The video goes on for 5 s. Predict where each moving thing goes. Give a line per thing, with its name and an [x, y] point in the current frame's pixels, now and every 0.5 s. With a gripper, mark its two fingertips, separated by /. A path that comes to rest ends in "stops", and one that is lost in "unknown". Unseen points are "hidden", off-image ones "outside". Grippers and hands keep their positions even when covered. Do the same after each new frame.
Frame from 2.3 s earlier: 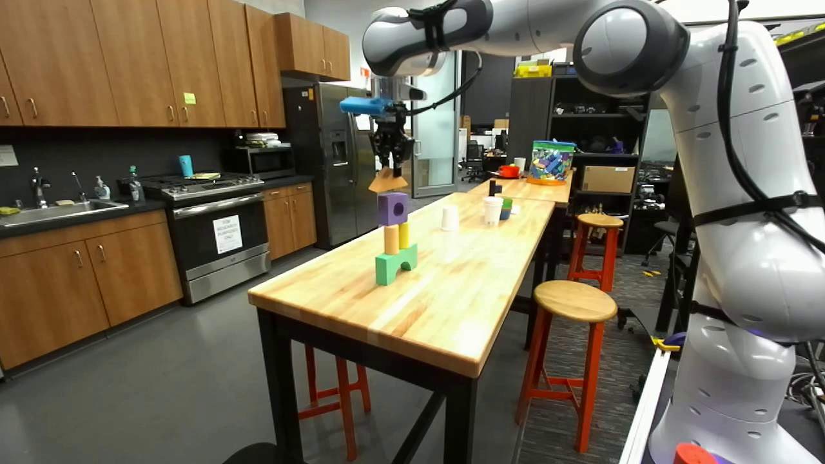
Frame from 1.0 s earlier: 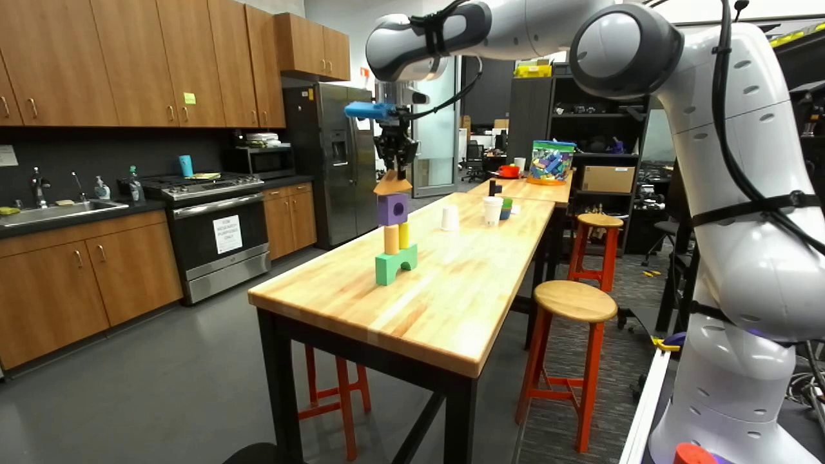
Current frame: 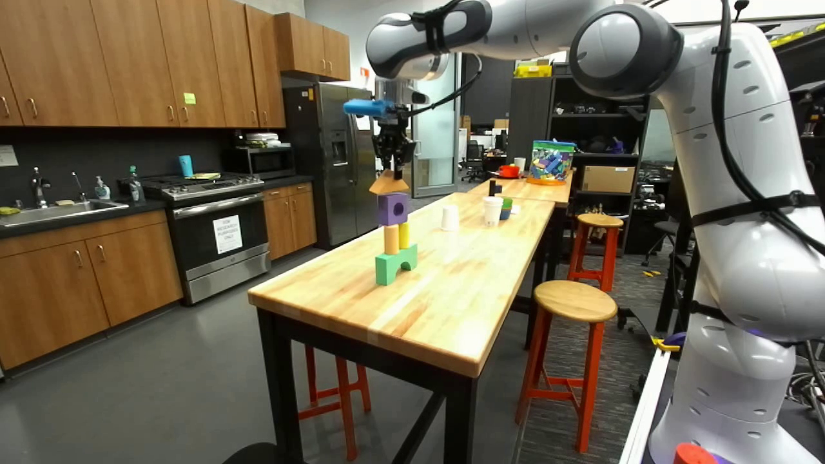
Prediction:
gripper: [398, 180]/[388, 177] [399, 182]/[389, 179] [399, 182]/[389, 179] [403, 180]/[385, 175] [403, 180]/[385, 174] [405, 170]/[383, 163] [425, 137]/[399, 131] [449, 147]/[422, 145] [467, 154]/[438, 151] [479, 164]/[449, 161] [485, 171]/[455, 167]

